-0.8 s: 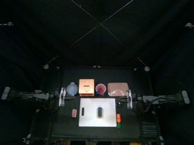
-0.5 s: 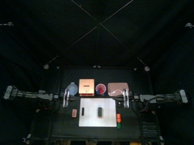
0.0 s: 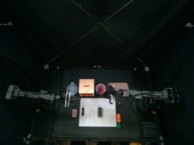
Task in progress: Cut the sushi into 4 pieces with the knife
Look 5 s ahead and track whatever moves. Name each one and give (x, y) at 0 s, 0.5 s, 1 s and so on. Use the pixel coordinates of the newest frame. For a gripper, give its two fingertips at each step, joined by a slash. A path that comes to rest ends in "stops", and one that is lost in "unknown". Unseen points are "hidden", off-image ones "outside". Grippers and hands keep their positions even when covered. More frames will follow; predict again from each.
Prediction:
right gripper: (104, 97)/(104, 96) (101, 95)/(102, 93) (101, 95)/(101, 91) (100, 95)/(100, 90) (100, 95)/(100, 90) (100, 95)/(100, 90) (100, 95)/(100, 91) (99, 95)/(100, 91) (99, 94)/(99, 91) (98, 93)/(99, 91) (98, 93)/(98, 92)

